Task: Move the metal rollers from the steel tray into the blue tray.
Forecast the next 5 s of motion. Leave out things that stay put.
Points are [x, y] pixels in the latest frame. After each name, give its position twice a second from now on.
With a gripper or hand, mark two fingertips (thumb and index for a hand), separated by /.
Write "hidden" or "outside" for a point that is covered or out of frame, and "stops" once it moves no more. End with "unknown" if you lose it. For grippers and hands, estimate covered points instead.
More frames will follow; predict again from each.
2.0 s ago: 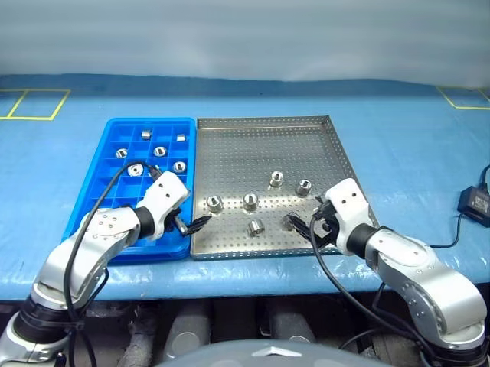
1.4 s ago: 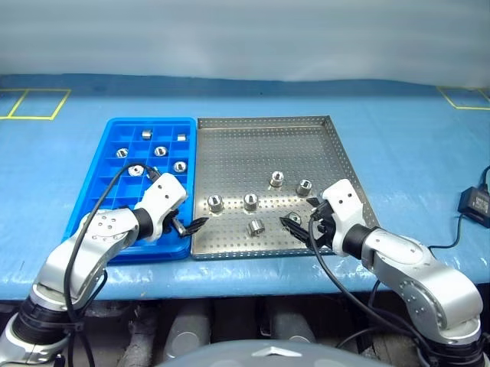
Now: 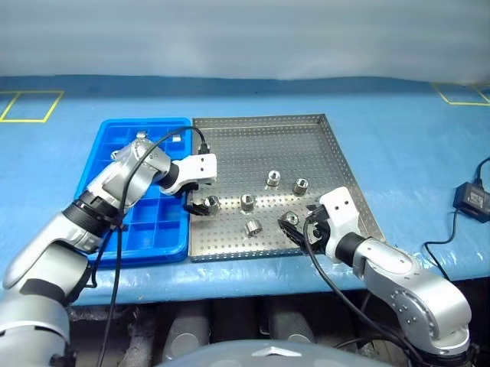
metal roller: [211, 204] [210, 203] [204, 176] [150, 163] hidden hidden [97, 194] [95, 196] [96, 195] [104, 192] [111, 188]
metal roller: [247, 202] [246, 201] [242, 200] [246, 200] [253, 200] [250, 200] [244, 198] [240, 191] [233, 173] hidden hidden
metal roller: [289, 220] [287, 218] [283, 216] hidden hidden hidden [284, 215] [282, 214] [282, 214] hidden hidden
left gripper: [209, 213]/[205, 186] [207, 220]/[207, 192] [206, 186]/[203, 167] [156, 166]/[144, 157] [124, 177]/[99, 174] [170, 181]/[139, 172] [252, 187]/[233, 167] [248, 192]/[232, 178] [234, 179]/[217, 167] [217, 179]/[193, 167] [200, 178]/[168, 167]
right gripper: [278, 220]/[306, 206] [279, 219]/[308, 206] [277, 217]/[305, 203] [253, 214]/[279, 195] [233, 219]/[257, 195] [241, 220]/[266, 199] [255, 219]/[282, 201] [254, 218]/[282, 200] [249, 218]/[276, 200] [242, 220]/[268, 200] [235, 222]/[260, 200]

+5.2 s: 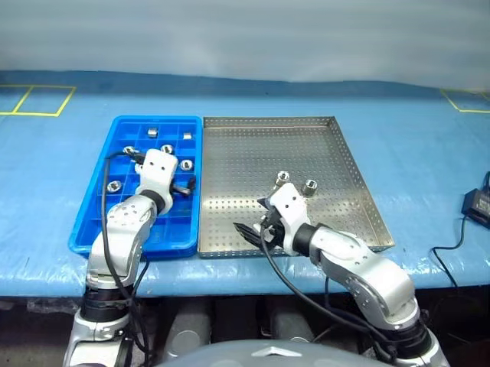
metal roller: [114, 187] [102, 194] [99, 196] [99, 196] [99, 196] [99, 196] [100, 196] [106, 190] hidden hidden [102, 195]
metal roller: hidden [151, 188] [147, 189] [147, 189] [148, 189] [148, 189] [149, 189] [156, 186] [162, 184] [168, 182] [146, 190]
metal roller: [259, 229] [251, 229] [247, 219] [234, 183] [232, 184] [230, 185] [227, 186] hidden hidden hidden [120, 217]
metal roller: hidden [290, 218] [287, 218] [287, 217] [287, 217] [287, 217] [287, 216] hidden hidden [303, 220] [289, 217]
metal roller: [283, 179] [273, 176] [269, 176] hidden hidden hidden [269, 176] [277, 177] [283, 179] [288, 180] [272, 176]
metal roller: [309, 187] [301, 184] hidden hidden hidden hidden [297, 183] [304, 185] [310, 187] [315, 189] [299, 184]
left gripper: [194, 178]/[158, 167] [247, 218]/[222, 194] [251, 232]/[232, 203] [250, 236]/[230, 206] [246, 217]/[226, 196] [243, 199]/[223, 185] [238, 185]/[220, 179] [175, 176]/[156, 173] [154, 173]/[126, 171] [159, 173]/[118, 170] [256, 203]/[229, 184]
right gripper: [233, 223]/[257, 200] [266, 227]/[294, 211] [267, 228]/[295, 212] [266, 227]/[294, 211] [264, 227]/[292, 211] [262, 227]/[291, 211] [261, 226]/[289, 211] [232, 222]/[255, 199] [220, 223]/[241, 196] [220, 226]/[240, 200] [261, 229]/[289, 213]
hand on the right: outside [363, 187]/[361, 178] [247, 217]/[249, 207] [236, 190]/[237, 176] outside outside outside outside outside outside [341, 193]/[327, 183]

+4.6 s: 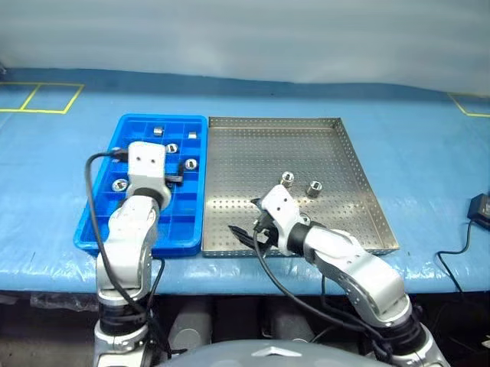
metal roller: [119, 185] [98, 197] [93, 201] [93, 201] [94, 201] [94, 200] [96, 199] [111, 191] [128, 181] [126, 182] [123, 183]
metal roller: hidden [146, 190] [142, 193] [142, 193] [143, 192] [143, 192] [142, 192] hidden [173, 180] stops
metal roller: hidden [120, 217] [116, 222] [116, 222] [117, 221] [118, 221] [117, 221] hidden [147, 204] [145, 205] [141, 207]
metal roller: [302, 220] [286, 216] [273, 193] [232, 182] [231, 182] [229, 185] [229, 190] hidden hidden hidden hidden
metal roller: [287, 179] [269, 176] [263, 175] [263, 175] [264, 175] [265, 175] [266, 175] [279, 178] [293, 181] stops
metal roller: [314, 189] [296, 183] hidden [291, 182] [291, 182] [291, 182] [293, 182] [306, 186] [321, 192] stops
left gripper: [182, 161]/[142, 157] [274, 213]/[250, 190] [276, 231]/[259, 203] [273, 227]/[255, 200] [255, 197]/[234, 181] [243, 181]/[222, 174] [221, 170]/[201, 167] [166, 169]/[147, 168] [131, 203]/[106, 206] [125, 200]/[83, 209] [154, 204]/[107, 208]
right gripper: [228, 226]/[250, 201] [269, 230]/[299, 216] [274, 232]/[303, 220] [272, 229]/[301, 217] [267, 226]/[295, 214] [263, 224]/[291, 211] [250, 220]/[278, 203] [221, 217]/[244, 192] [206, 223]/[225, 194] [210, 223]/[230, 195] [225, 210]/[251, 188]
hand on the right: outside [341, 193]/[327, 183] [274, 201]/[264, 189] [261, 163]/[257, 148] outside outside outside outside outside outside outside

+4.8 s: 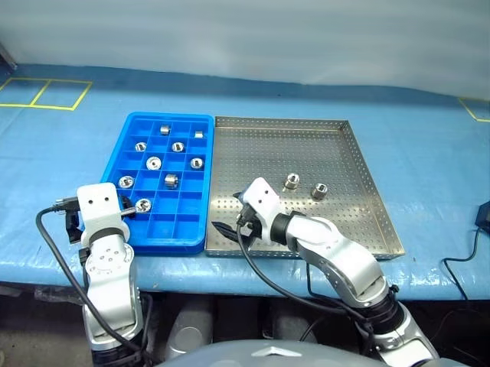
metal roller: [126, 182] [120, 185] [116, 187] [124, 183] [131, 180] [138, 176] [139, 175] [139, 175] [121, 184] [107, 191] [106, 192]
metal roller: [171, 180] [166, 182] [163, 183] [170, 181] [176, 179] [182, 177] [182, 177] [184, 177] [167, 182] [155, 186] [154, 186]
metal roller: [143, 206] [139, 208] [135, 210] [142, 206] [149, 203] [155, 200] [154, 200] [155, 199] [139, 207] [127, 214] [126, 214]
metal roller: hidden hidden [98, 236] [104, 231] [111, 226] [116, 222] hidden [117, 221] [102, 232] [90, 242] [89, 242]
metal roller: [292, 180] [288, 180] [284, 179] [252, 169] [219, 160] [198, 163] [194, 192] [200, 200] [184, 205] [175, 208] [174, 208]
metal roller: [319, 191] hidden hidden hidden hidden [332, 197] [333, 199] [333, 199] hidden hidden hidden
left gripper: [124, 196]/[72, 209] [199, 216]/[160, 207] [258, 231]/[230, 206] [235, 219]/[203, 202] [212, 208]/[176, 197] [197, 204]/[159, 196] [191, 213]/[152, 204] [202, 206]/[165, 196] [234, 214]/[202, 195] [262, 223]/[234, 197] [257, 221]/[229, 196]
right gripper: [211, 222]/[233, 195] [246, 192]/[278, 179] [273, 171]/[313, 169] [244, 167]/[273, 161] [214, 163]/[232, 153] [193, 170]/[206, 156] [188, 198]/[203, 184] [196, 196]/[214, 180] [243, 186]/[274, 173] [281, 176]/[322, 174] [277, 178]/[307, 171]

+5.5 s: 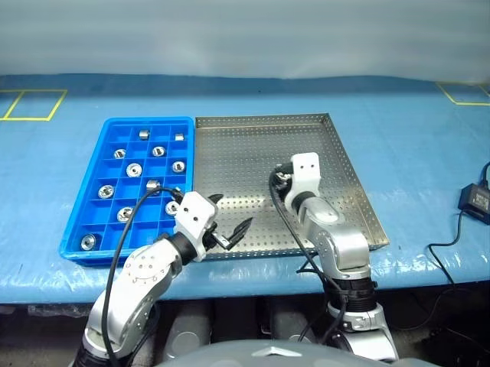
metal roller: [106, 192] [125, 182] [152, 171] [157, 165] [160, 160] [181, 142] hidden hidden [410, 308] [304, 214] [285, 209]
metal roller: [153, 187] [171, 181] [194, 174] [188, 164] [175, 154] [191, 130] hidden [415, 203] [338, 186] [303, 177] [299, 177]
metal roller: [126, 215] [143, 206] [165, 195] [169, 193] [170, 193] [169, 194] [166, 195] [161, 196] [156, 199] [153, 200] [149, 202]
metal roller: [88, 242] [106, 229] [129, 213] [133, 210] [135, 209] [133, 210] [130, 212] [125, 215] [120, 218] [116, 220] [112, 223]
metal roller: [173, 209] [185, 205] hidden hidden hidden hidden hidden [204, 198] [200, 199] [197, 200] [194, 201]
metal roller: [282, 176] [213, 172] [184, 205] [183, 211] [183, 217] [182, 221] [182, 220] [178, 222] [173, 223] [171, 224] [168, 226]
left gripper: [253, 218]/[224, 195] [205, 219]/[169, 206] [182, 239]/[144, 229] [188, 235]/[151, 223] [193, 231]/[157, 216] [198, 227]/[162, 210] [200, 226]/[164, 209] [203, 230]/[167, 212] [203, 232]/[168, 214] [206, 231]/[170, 212] [217, 231]/[183, 211]
right gripper: [273, 180]/[292, 168] [203, 178]/[221, 165] [175, 213]/[191, 197] [177, 214]/[195, 194] [179, 213]/[201, 189] [182, 211]/[205, 185] [183, 210]/[205, 184] [181, 210]/[205, 184] [181, 209]/[206, 184] [183, 205]/[208, 180] [213, 181]/[243, 164]
hand on the right: outside outside outside [353, 174]/[347, 165] [236, 158]/[236, 150] [194, 128]/[196, 122] outside [427, 229]/[416, 210] [420, 294]/[394, 274] [338, 240]/[335, 222] [433, 290]/[425, 275]
hand on the left: outside outside outside outside outside outside outside [447, 317]/[476, 307] [395, 306]/[420, 307] [397, 311]/[385, 316] outside

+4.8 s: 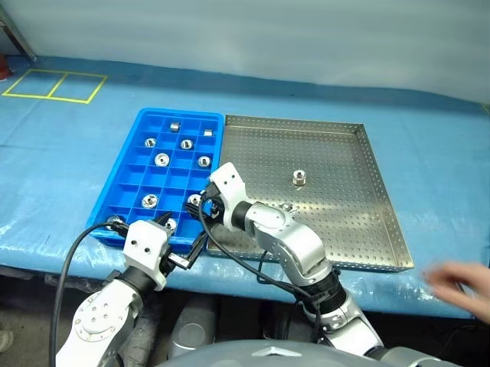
metal roller: [287, 209] [281, 208] [276, 206] [277, 206] [278, 209] [304, 214] [319, 221] [322, 222] [289, 213] [256, 204] [254, 203]
metal roller: [299, 177] hidden hidden [290, 174] hidden hidden [219, 173] [218, 174] [186, 178] [146, 193] [143, 195]
metal roller: [150, 201] [148, 203] [140, 207] [138, 207] hidden [178, 190] [188, 187] [189, 186] hidden [118, 219] [114, 221]
metal roller: [113, 222] [111, 224] [102, 230] [102, 230] [106, 228] [135, 209] [153, 200] [155, 199] [121, 217] [80, 248] [77, 251]
metal roller: [194, 201] [193, 202] [186, 204] [185, 204] [189, 203] [214, 197] hidden [230, 196] [203, 200] hidden hidden
metal roller: [168, 226] hidden [160, 231] [158, 231] hidden [191, 216] [201, 214] [201, 213] [175, 223] hidden hidden
left gripper: [207, 231]/[171, 212] [232, 230]/[199, 209] [244, 223]/[213, 201] [239, 218]/[208, 199] [207, 202]/[169, 190] [176, 201]/[133, 197] [179, 196]/[137, 191] [187, 196]/[145, 187] [210, 177]/[176, 168] [259, 204]/[237, 183] [260, 205]/[242, 189]
right gripper: [185, 204]/[208, 179] [255, 147]/[295, 141] [277, 158]/[313, 154] [275, 167]/[297, 161] [241, 146]/[259, 138] [206, 159]/[223, 148] [206, 171]/[223, 159] [206, 175]/[229, 158] [234, 167]/[263, 154] [256, 196]/[285, 183] [260, 205]/[289, 191]

